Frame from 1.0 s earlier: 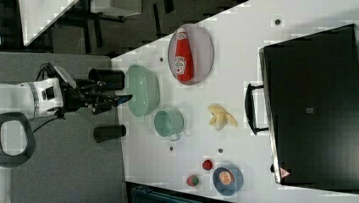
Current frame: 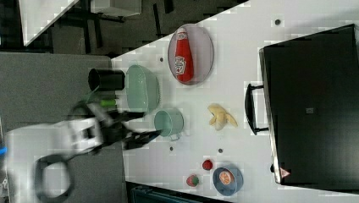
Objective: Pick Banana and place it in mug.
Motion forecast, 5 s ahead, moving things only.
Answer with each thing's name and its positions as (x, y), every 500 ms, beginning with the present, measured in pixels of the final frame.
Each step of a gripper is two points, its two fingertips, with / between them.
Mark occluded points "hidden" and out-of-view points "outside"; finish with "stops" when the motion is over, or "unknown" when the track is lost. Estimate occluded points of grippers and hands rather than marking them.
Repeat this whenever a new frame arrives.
yellow peeled toy banana: (221, 117) (221, 117) (221, 116) (222, 116) (220, 116) (202, 117) (169, 115) (141, 123) (136, 127) (144, 128) (158, 126)
black two-finger gripper: (162, 132)/(145, 114) (196, 130)/(185, 121) (219, 127)/(212, 124) (225, 124)/(218, 121) (226, 122)/(219, 120) (207, 126)/(199, 123) (176, 124)/(167, 121) (146, 133)/(138, 129) (140, 136)/(134, 131) (144, 137)/(136, 130) (152, 136)/(141, 128)

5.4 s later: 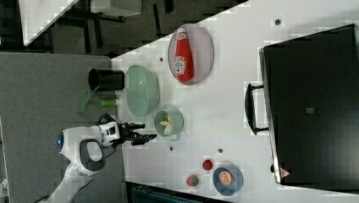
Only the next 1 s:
black two-finger gripper: (157, 136)/(145, 126) (144, 136)/(132, 119) (132, 136)/(119, 112)

